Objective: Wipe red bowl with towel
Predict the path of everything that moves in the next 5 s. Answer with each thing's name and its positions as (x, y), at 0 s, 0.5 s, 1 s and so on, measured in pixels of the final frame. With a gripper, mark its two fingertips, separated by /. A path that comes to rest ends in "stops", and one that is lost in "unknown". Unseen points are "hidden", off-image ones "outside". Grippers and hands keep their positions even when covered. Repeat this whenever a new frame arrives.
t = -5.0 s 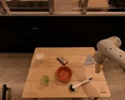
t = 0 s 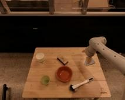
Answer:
gray towel: (89, 61) (89, 61) (89, 60) (89, 60) (88, 60) (88, 59) (88, 59) (88, 59) (88, 58) stops
robot's right gripper: (87, 63)/(83, 52) (84, 62)/(80, 51) (86, 63)/(82, 52) (85, 63)/(81, 53) (86, 63)/(83, 55) (89, 65)/(86, 55) (91, 65)/(88, 55) (91, 65)/(89, 55) (90, 62)/(89, 58) (89, 59)/(89, 58) (89, 57)/(89, 56)

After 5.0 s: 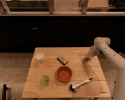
gray towel: (87, 58) (85, 58) (83, 58) (81, 59) (80, 59) (78, 59) (76, 59) (74, 60) (72, 60) (70, 60) (68, 61)
robot's right gripper: (89, 57)/(89, 56) (87, 54)/(87, 53) (84, 53)/(84, 52) (81, 53)/(81, 52) (79, 52)/(78, 52) (77, 53)/(76, 52) (75, 53)/(75, 53) (73, 54)/(73, 53) (72, 55)/(71, 55) (71, 57)/(70, 56) (70, 58)/(69, 57)

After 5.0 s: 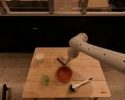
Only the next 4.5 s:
gray towel: (68, 61) (67, 62) (67, 63) (66, 64) (66, 65) (65, 66) (65, 67) (64, 68) (64, 69) (63, 70)
robot's right gripper: (70, 58)/(69, 57) (68, 59)/(68, 59) (67, 60)/(66, 60) (67, 62)/(66, 61) (65, 63)/(65, 63) (66, 65)/(65, 64) (65, 67)/(65, 66) (66, 68)/(65, 67) (65, 68)/(65, 67) (64, 69)/(64, 69)

